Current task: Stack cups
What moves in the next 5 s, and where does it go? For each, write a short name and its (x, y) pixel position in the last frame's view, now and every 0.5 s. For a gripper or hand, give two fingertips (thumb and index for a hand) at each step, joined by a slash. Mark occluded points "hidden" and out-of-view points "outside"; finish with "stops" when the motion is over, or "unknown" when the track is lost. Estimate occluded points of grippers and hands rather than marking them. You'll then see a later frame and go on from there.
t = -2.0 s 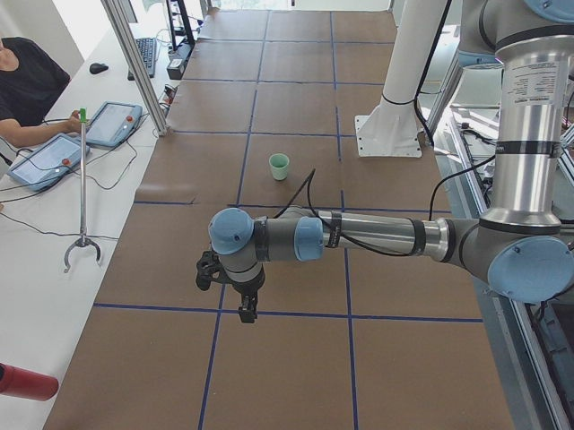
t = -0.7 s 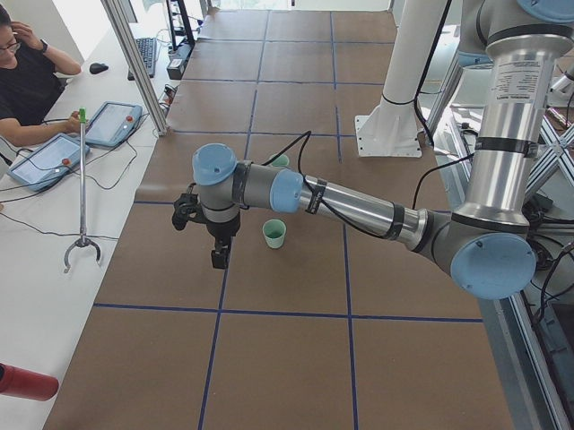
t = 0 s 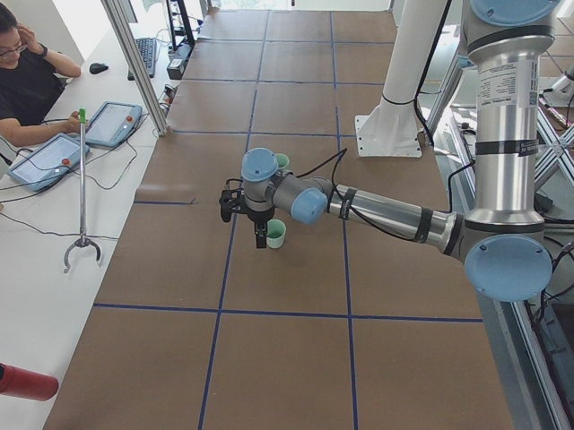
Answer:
light green cup: (274, 234) (274, 234) (274, 234) (274, 234) (274, 234) (274, 211) (274, 187) (274, 163) (274, 155) (274, 147) (275, 150)
black robot gripper: (261, 248)/(262, 242) (272, 255)/(272, 248) (273, 253)/(273, 246) (274, 250)/(274, 244) (274, 247)/(274, 242) (276, 222)/(276, 218) (279, 196)/(277, 192) (281, 171)/(278, 167) (281, 162)/(278, 158) (281, 153)/(278, 150) (280, 155)/(278, 152)
hand on the right: (22, 43)/(16, 30) (20, 43)/(15, 30) (18, 42)/(13, 31) (16, 42)/(10, 32) (14, 41)/(7, 33) (22, 47)/(18, 39) (31, 53)/(29, 46) (39, 59)/(40, 53) (46, 68)/(47, 68) (54, 76)/(54, 83) outside

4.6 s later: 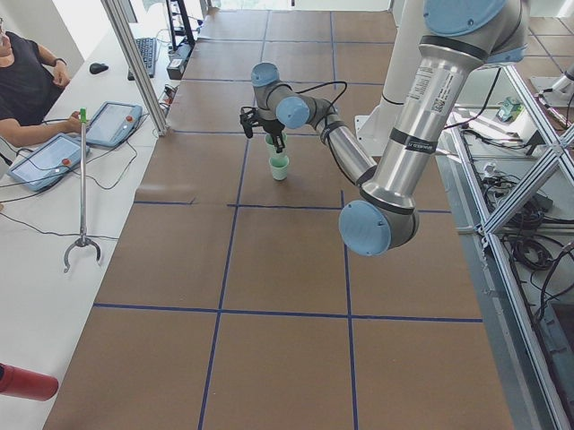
light green cup: (274, 146) (275, 150) (276, 155) (280, 162) (279, 163) (279, 163) (279, 163) hidden (279, 163) stops
black robot gripper: (281, 151)/(278, 149) (280, 156)/(278, 152) (279, 160)/(277, 156) (279, 161)/(277, 158) (280, 162)/(278, 157) (259, 171)/(257, 166) (229, 203)/(227, 197) (220, 264)/(219, 259) (227, 300)/(229, 295) (235, 311)/(237, 306) (243, 323)/(245, 317)

